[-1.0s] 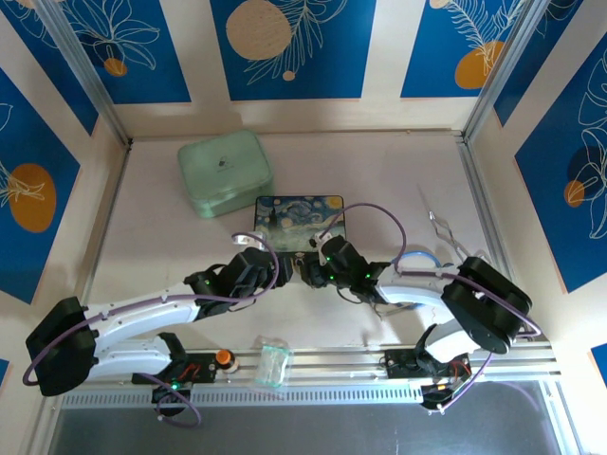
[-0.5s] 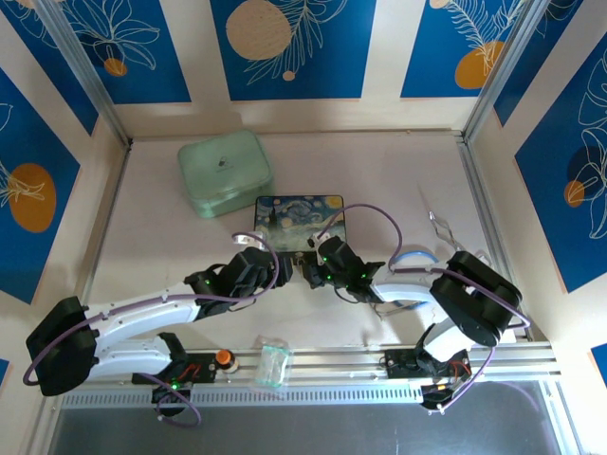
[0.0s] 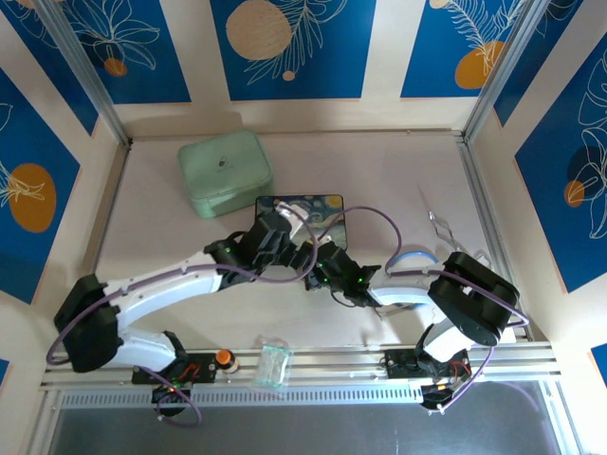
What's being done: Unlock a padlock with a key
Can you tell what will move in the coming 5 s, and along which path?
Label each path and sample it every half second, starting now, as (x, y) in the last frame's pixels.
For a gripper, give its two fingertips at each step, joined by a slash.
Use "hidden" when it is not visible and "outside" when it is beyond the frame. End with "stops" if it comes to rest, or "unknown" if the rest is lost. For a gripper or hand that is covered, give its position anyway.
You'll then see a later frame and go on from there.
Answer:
brass padlock with key: (304, 266) (314, 271) (317, 271) (320, 271) (322, 270) (321, 271) (320, 270) (323, 267) (329, 265) (335, 264) (342, 266)
left gripper: (288, 249)/(302, 263) (302, 257)/(309, 260) (309, 254)/(314, 257) (310, 257)/(316, 259) (311, 258)/(317, 260) (311, 257)/(317, 258) (313, 256)/(319, 258) (314, 256)/(320, 258) (314, 255)/(320, 257) (314, 255)/(320, 257) (308, 251)/(316, 255)
right gripper: (303, 270)/(307, 263) (312, 271)/(316, 264) (315, 270)/(319, 263) (318, 270)/(321, 262) (320, 269)/(324, 261) (322, 267)/(326, 260) (328, 265)/(332, 258) (335, 263)/(339, 258) (341, 263)/(345, 257) (348, 262)/(351, 256) (350, 263)/(354, 258)

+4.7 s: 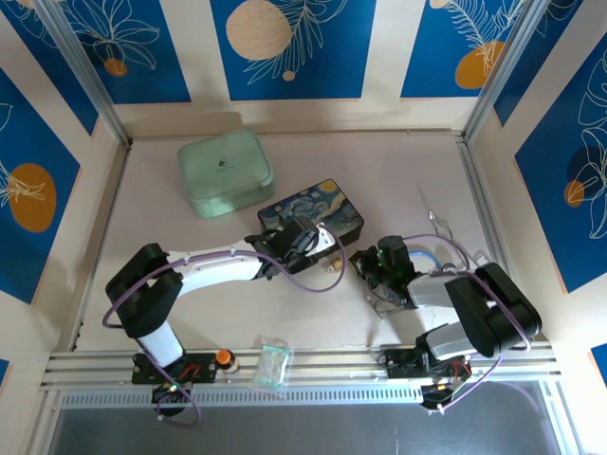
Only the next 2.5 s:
Starry Night tin box: (310, 225) (303, 222) (297, 220) stops
brass padlock with key: (338, 264) (345, 267) (350, 270) stops
left gripper: (314, 255)/(320, 257) (304, 249)/(313, 253) (292, 242)/(306, 251) (265, 238)/(291, 254) (226, 239)/(258, 252) (175, 229)/(218, 230)
right gripper: (350, 262)/(354, 256) (351, 264)/(355, 259) (350, 266)/(355, 260) (348, 264)/(354, 257) (352, 253)/(359, 246) (370, 225)/(378, 219)

